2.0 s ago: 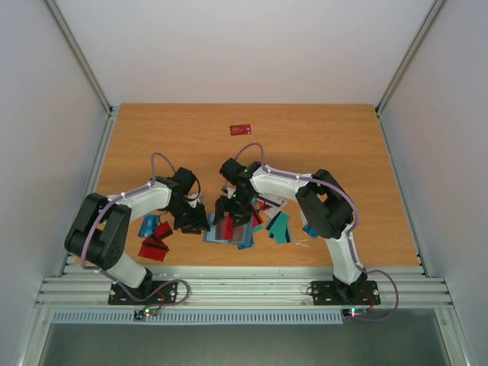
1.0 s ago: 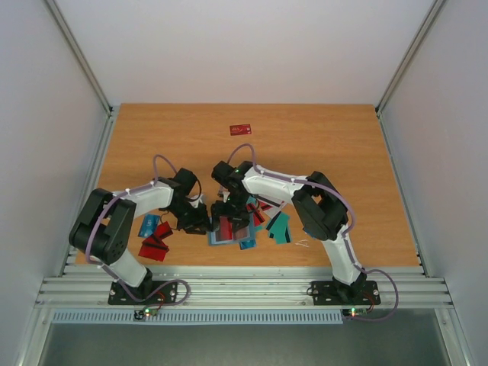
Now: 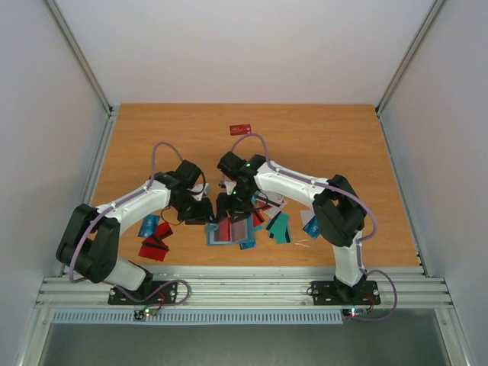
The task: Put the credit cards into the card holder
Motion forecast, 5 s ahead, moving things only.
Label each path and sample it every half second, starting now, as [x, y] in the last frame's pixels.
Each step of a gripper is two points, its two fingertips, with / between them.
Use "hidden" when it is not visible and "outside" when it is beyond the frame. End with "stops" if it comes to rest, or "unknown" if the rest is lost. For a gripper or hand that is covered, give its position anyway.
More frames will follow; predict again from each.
robot's left gripper: [206, 222]/[215, 221] [224, 224]/[231, 223] [222, 225]/[229, 225] [206, 225]/[214, 225] [213, 223]/[220, 224] [209, 227]/[217, 227] [210, 227]/[219, 226] [212, 226]/[221, 226] [215, 224]/[223, 224] [215, 223]/[224, 222] [219, 220]/[228, 219]
robot's right gripper: [218, 221]/[231, 222] [233, 222]/[233, 222] [236, 229]/[236, 229] stops

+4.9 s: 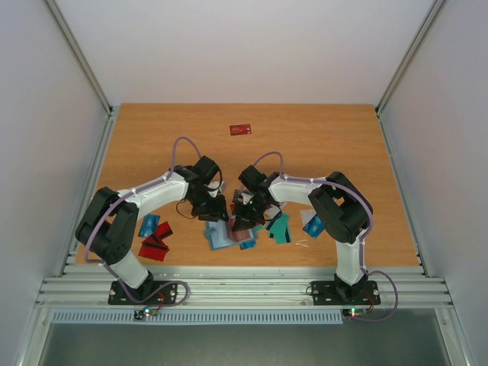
red credit card: [231, 228] [233, 228] [237, 228] [239, 228] [244, 229] stops
robot's left gripper: [219, 220]/[228, 220] [223, 223]/[232, 222] [229, 218]/[238, 216] [236, 219]/[245, 218] [247, 217]/[256, 216] [252, 199]/[261, 198] [239, 205]/[249, 205] [244, 197]/[256, 198] [245, 201]/[251, 202] [245, 209]/[247, 210] [243, 207]/[245, 208]
robot's right gripper: [235, 230]/[235, 230] [235, 229]/[235, 229] [241, 229]/[241, 229] [249, 223]/[249, 223] [265, 213]/[265, 213] [274, 208]/[277, 209] [271, 213]/[275, 215] [275, 207]/[283, 211] [266, 206]/[277, 212] [262, 204]/[272, 210] [261, 205]/[272, 211]

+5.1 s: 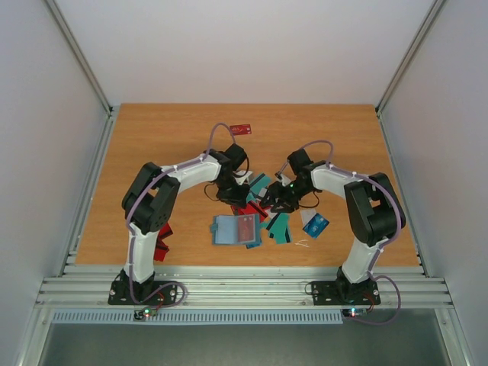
red credit card with black stripe: [254, 212] [254, 212] [254, 212] [253, 212] [252, 213] [253, 213] [256, 213] [258, 212] [258, 210] [260, 204] [258, 203]
robot's left gripper: [244, 207]/[245, 208] [243, 209]/[245, 209] [244, 209]/[245, 210] [245, 210]/[246, 210] [245, 209]/[247, 209] [241, 211]/[243, 212] [247, 217]/[249, 217] [251, 216]/[253, 216] [251, 216]/[253, 216] [242, 205]/[247, 205] [224, 218]/[228, 218]
robot's right gripper: [261, 205]/[271, 210] [260, 206]/[270, 211] [258, 208]/[268, 214] [257, 212]/[264, 216] [256, 212]/[262, 216] [257, 213]/[264, 217] [257, 213]/[263, 217] [259, 214]/[261, 215] [261, 212]/[261, 212] [266, 205]/[266, 205] [257, 206]/[257, 206]

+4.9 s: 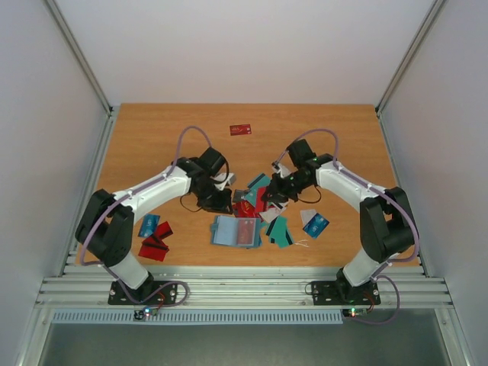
blue card holder with clear sleeves: [236, 232] [236, 232] [236, 232] [233, 232] [233, 232] [232, 232] [228, 231] [226, 230] [225, 230] [227, 230] [230, 230]
red credit card with black stripe: [262, 199] [242, 223] [244, 233] [242, 233] [241, 229] [239, 228] [236, 226] [234, 224] stops
robot's left gripper: [228, 212]/[232, 213] [215, 229]/[218, 229] [217, 227]/[220, 228] [216, 231]/[219, 232] [216, 231]/[218, 231] [215, 231]/[218, 232] [209, 229]/[218, 230] [201, 229]/[209, 229] [201, 235]/[204, 235] [204, 236]/[206, 236] [207, 238]/[210, 238]
robot's right gripper: [262, 200]/[262, 200] [241, 224]/[241, 224] [243, 233]/[243, 233] [242, 234]/[242, 234] [242, 228]/[242, 228] [240, 228]/[240, 228] [237, 226]/[237, 226] [235, 225]/[235, 225] stops

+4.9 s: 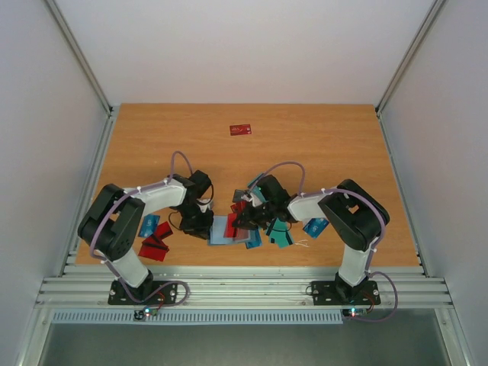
red credit card with black stripe: [231, 225] [230, 229] [227, 229] [227, 229] [229, 230] [227, 230] [224, 230] stops
robot's left gripper: [207, 238]/[210, 238] [208, 238]/[210, 238] [208, 239]/[210, 239] [208, 239]/[210, 239] [208, 239]/[211, 239] [208, 239]/[211, 239] [208, 239]/[211, 239] [208, 239]/[211, 239] [205, 229]/[209, 229] [213, 222]/[221, 222] [214, 223]/[223, 222]
robot's right gripper: [232, 226]/[232, 226] [232, 230]/[232, 230] [227, 229]/[227, 229] [223, 230]/[228, 232] [222, 225]/[235, 228] [218, 231]/[233, 233] [214, 232]/[230, 234] [216, 232]/[234, 233] [217, 227]/[234, 227] [222, 229]/[232, 229] [224, 227]/[231, 228]

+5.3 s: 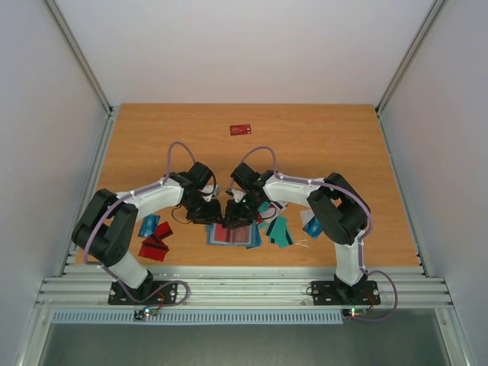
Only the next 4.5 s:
robot's left gripper: [213, 223]/[223, 222] [215, 224]/[224, 224] [208, 224]/[221, 224] [211, 223]/[222, 222] [210, 222]/[222, 221] [211, 223]/[223, 222] [216, 222]/[225, 221] [219, 223]/[222, 222] [225, 221]/[225, 221] [225, 212]/[226, 212]
robot's right gripper: [224, 227]/[230, 227] [225, 230]/[231, 230] [225, 229]/[230, 229] [224, 229]/[229, 230] [224, 229]/[229, 230] [224, 229]/[229, 230] [224, 229]/[229, 230] [225, 229]/[230, 230] [228, 227]/[232, 228] [249, 214]/[255, 216]

